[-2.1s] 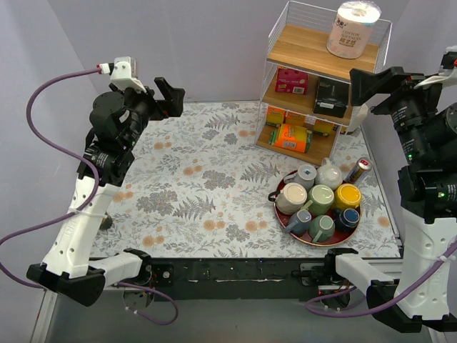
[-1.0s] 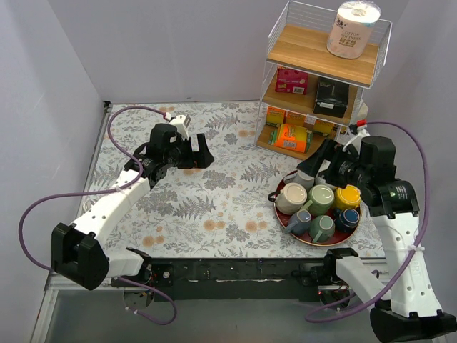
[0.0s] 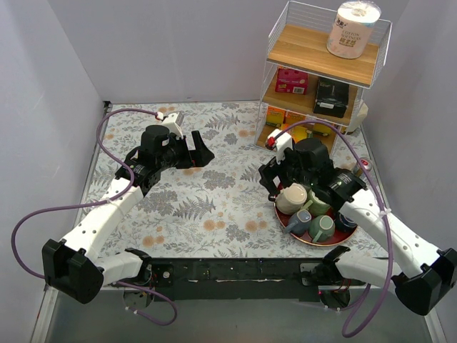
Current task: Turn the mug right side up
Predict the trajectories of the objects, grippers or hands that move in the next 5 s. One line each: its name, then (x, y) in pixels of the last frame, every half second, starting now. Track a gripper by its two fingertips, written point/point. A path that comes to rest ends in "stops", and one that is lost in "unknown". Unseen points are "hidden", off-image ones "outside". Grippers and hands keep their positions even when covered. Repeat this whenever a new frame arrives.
cream mug with black handle: (290, 199) (290, 199) (290, 199) (291, 199) (292, 198) (292, 192) (281, 179) (255, 173) (236, 170) (233, 165) (234, 164)
robot's left gripper: (192, 157)/(214, 155) (192, 157)/(214, 155) (191, 156)/(213, 154) (188, 157)/(211, 155) (186, 157)/(209, 154) (186, 158)/(209, 154) (194, 154)/(216, 151) (215, 148)/(230, 136) (218, 155)/(232, 137) (216, 161)/(226, 149) (219, 163)/(224, 157)
robot's right gripper: (260, 180)/(278, 162) (267, 190)/(275, 171) (272, 199)/(277, 181) (276, 200)/(280, 185) (276, 191)/(277, 189) (276, 187)/(277, 184) (269, 165)/(270, 162) (245, 165)/(247, 162) (229, 157)/(231, 155) (224, 159)/(226, 157) (222, 160)/(223, 158)

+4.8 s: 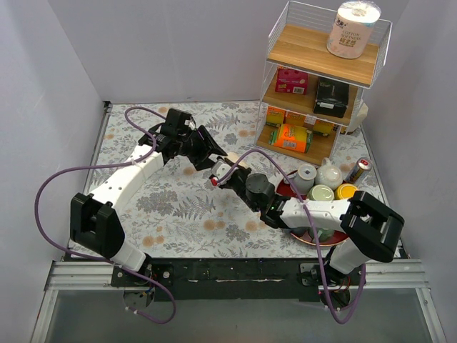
cream mug with black handle: (234, 164) (234, 164) (233, 165) (231, 166) (229, 168) (224, 168) (215, 168) (206, 167) (197, 169) (189, 172) (183, 174)
robot's left gripper: (218, 164)/(226, 155) (220, 162)/(224, 157) (220, 161)/(224, 157) (218, 161)/(222, 157) (216, 164)/(219, 161) (217, 165)/(220, 162) (216, 164)/(218, 162) (215, 156)/(217, 155) (203, 166)/(205, 166) (195, 177)/(197, 177) (195, 182)/(196, 183)
robot's right gripper: (222, 160)/(224, 158) (222, 160)/(223, 158) (222, 160)/(224, 158) (221, 161)/(223, 159) (219, 165)/(221, 163) (217, 170)/(221, 165) (217, 169)/(224, 163) (228, 179)/(236, 173) (236, 184)/(245, 179) stops

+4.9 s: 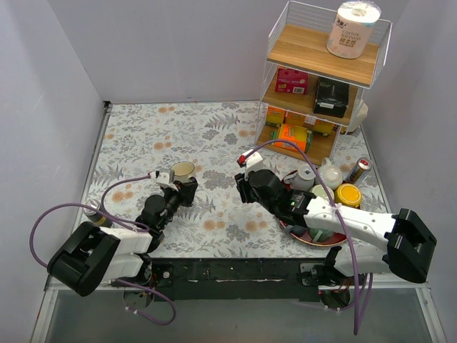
cream mug with black handle: (184, 174) (183, 175) (185, 176) (186, 177) (186, 177) (184, 177) (172, 172) (160, 166) (156, 164) stops
robot's left gripper: (195, 182)/(196, 182) (191, 186)/(200, 186) (182, 184)/(201, 180) (182, 178)/(205, 169) (162, 181)/(176, 170) (170, 180)/(172, 179) (161, 174)/(162, 174) (143, 167)/(144, 167) (138, 168)/(144, 164) (124, 151)/(146, 137) (130, 143)/(151, 127)
robot's right gripper: (237, 186)/(246, 181) (238, 186)/(247, 181) (238, 185)/(249, 180) (238, 187)/(252, 180) (242, 187)/(255, 182) (247, 186)/(260, 182) (246, 176)/(270, 172) (257, 178)/(281, 178) (268, 181)/(292, 185) (279, 194)/(304, 200) (290, 207)/(309, 221)

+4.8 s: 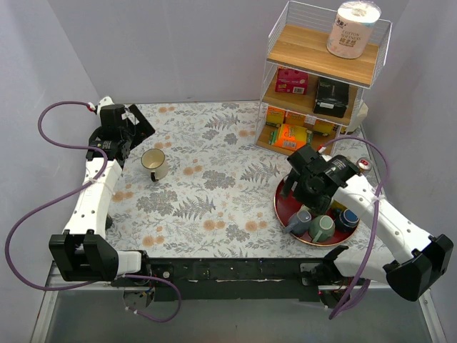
blue-grey patterned mug: (298, 222) (298, 222) (298, 222) (298, 222) (296, 216) (281, 187) (259, 144) (251, 126) (249, 124) (249, 123) (252, 121)
robot's left gripper: (126, 143)/(148, 128) (141, 143)/(159, 126) (152, 143)/(169, 125) (156, 143)/(172, 126) (156, 145)/(172, 127) (176, 144)/(189, 128) (214, 147)/(218, 135) (227, 147)/(225, 142) (237, 139)/(235, 138) (245, 140)/(244, 139) (246, 139)/(246, 138)
robot's right gripper: (286, 199)/(310, 210) (291, 212)/(306, 227) (286, 215)/(297, 227) (291, 224)/(296, 230) (292, 224)/(293, 225) (278, 203)/(279, 204) (255, 156)/(257, 157) (246, 130)/(246, 131) (245, 135)/(246, 136) (246, 137)/(247, 138) (246, 138)/(251, 142)

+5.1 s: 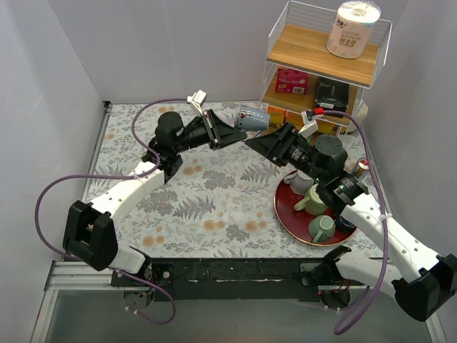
blue-grey patterned mug: (252, 120) (214, 138) hidden hidden hidden hidden (176, 155) stops
light green mug: (316, 200) (316, 200) (316, 200) (316, 200) (316, 200) (316, 200) (316, 200) (316, 200) (316, 200) (314, 198) (309, 192)
robot's left gripper: (245, 135)/(246, 134) (212, 145)/(215, 144) (182, 169)/(185, 168) (177, 172)/(179, 172) (175, 163)/(182, 163) (173, 158)/(192, 155) (175, 141)/(199, 133) (183, 146)/(206, 137) (190, 148)/(211, 138) (192, 149)/(213, 139) (196, 151)/(217, 142)
robot's right gripper: (247, 140)/(256, 146) (258, 165)/(273, 174) (266, 180)/(284, 188) (267, 181)/(285, 190) (267, 182)/(287, 191) (273, 182)/(295, 190) (291, 191)/(312, 204) (301, 196)/(315, 213) (302, 197)/(310, 208) (304, 200)/(308, 207) (304, 201)/(304, 202)

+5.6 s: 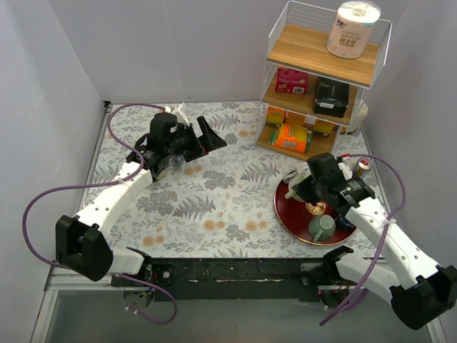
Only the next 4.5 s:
light green mug: (303, 184) (289, 166) (276, 147) (262, 129) (260, 127) (259, 125) (260, 127) (249, 120) (221, 133) (208, 148)
robot's left gripper: (208, 152)/(226, 143) (228, 160)/(238, 150) (243, 160)/(247, 149) (249, 155)/(250, 146) (254, 148)/(255, 144) (255, 144)/(255, 143) (255, 146)/(255, 145) (246, 136)/(247, 134) (213, 150)/(216, 150) (203, 163)/(206, 163)
robot's right gripper: (296, 189)/(296, 190) (278, 169)/(279, 170) (267, 152)/(267, 153) (259, 140)/(259, 141) (256, 140)/(256, 140) (256, 140)/(256, 141) (257, 143)/(258, 143) (251, 154)/(261, 160) (261, 173)/(275, 181) (263, 178)/(278, 187)

